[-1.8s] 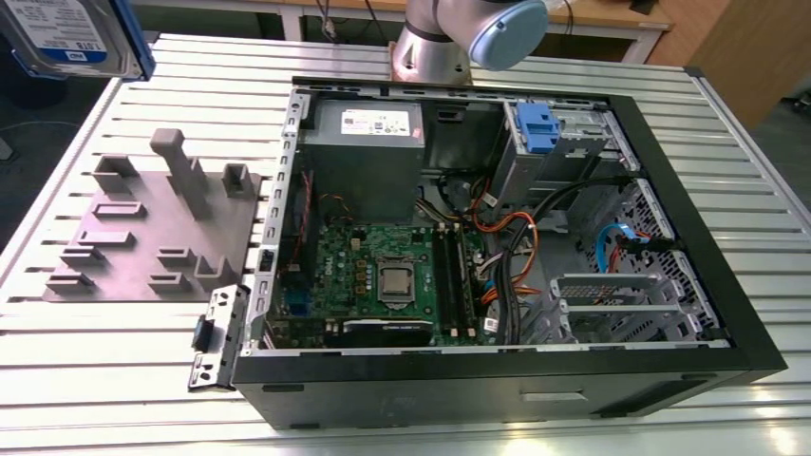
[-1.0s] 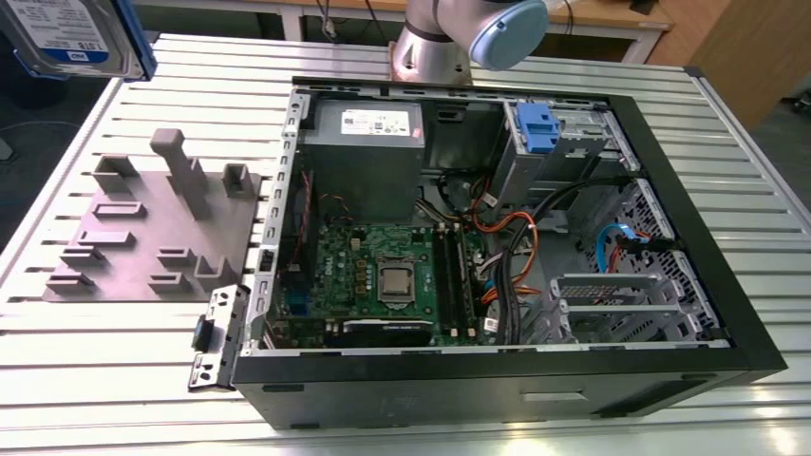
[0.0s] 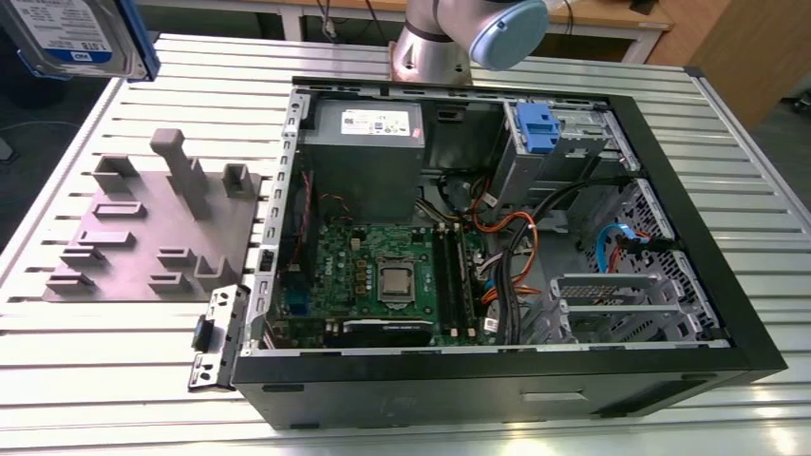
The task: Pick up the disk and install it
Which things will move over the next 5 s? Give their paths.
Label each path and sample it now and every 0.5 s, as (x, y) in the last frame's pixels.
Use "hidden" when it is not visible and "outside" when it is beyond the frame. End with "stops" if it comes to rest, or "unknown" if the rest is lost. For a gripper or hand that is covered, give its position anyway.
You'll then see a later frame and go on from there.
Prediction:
hard disk in blue caddy: (75, 35) (75, 36) (76, 37) (76, 37) (77, 38) (79, 38) (82, 39) (86, 39) (89, 39) stops

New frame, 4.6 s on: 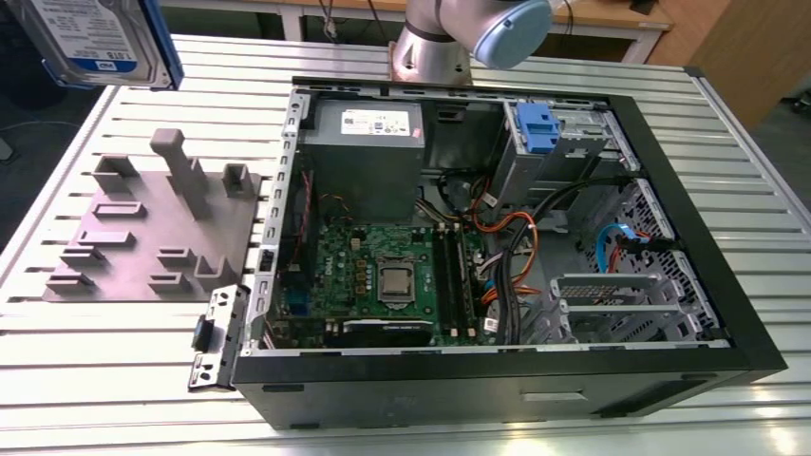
hard disk in blue caddy: (94, 39) (96, 40) (98, 41) (100, 41) (100, 41) (100, 41) (100, 42) (104, 43) (107, 43) stops

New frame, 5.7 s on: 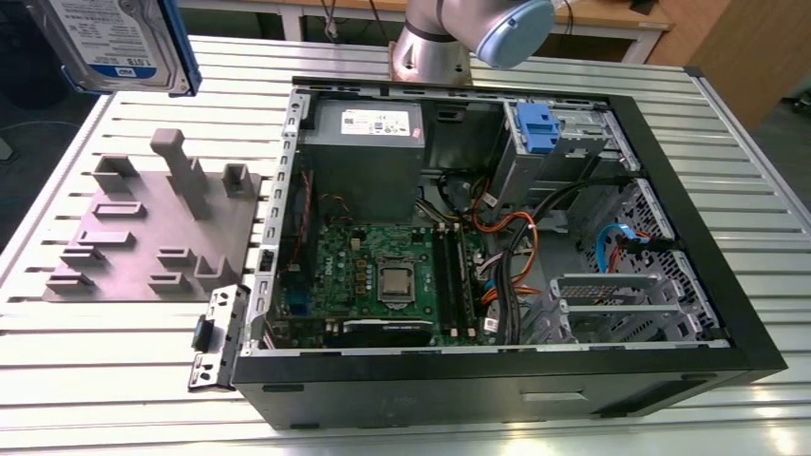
hard disk in blue caddy: (114, 43) (119, 43) (123, 43) (125, 43) (126, 44) (127, 44) (129, 44) (130, 44) stops

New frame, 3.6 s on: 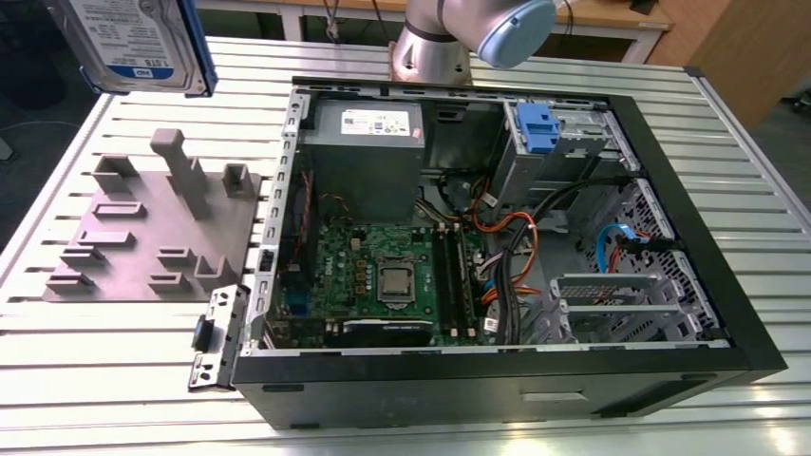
hard disk in blue caddy: (130, 44) (132, 44) (134, 44) (136, 44) (138, 44) (140, 44) (143, 44) (144, 44) (144, 44) (148, 45) (152, 45)

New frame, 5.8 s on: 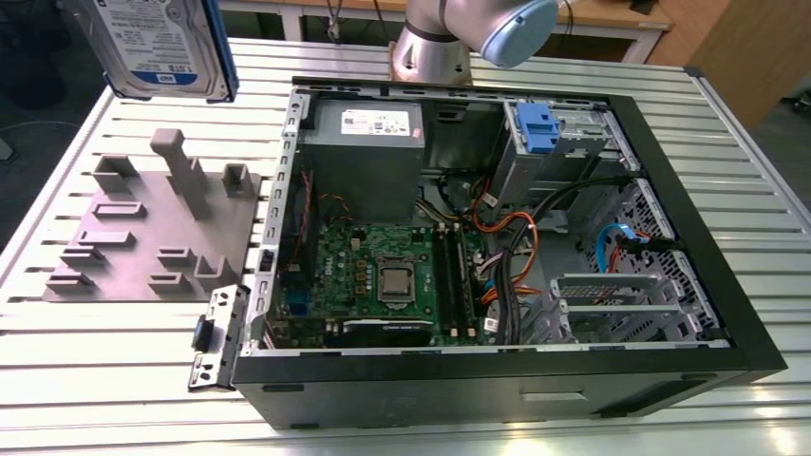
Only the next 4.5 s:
hard disk in blue caddy: (155, 47) (159, 47) (166, 47) (174, 48) (177, 48) (177, 48) (177, 48) (177, 49) (183, 49) (194, 49)

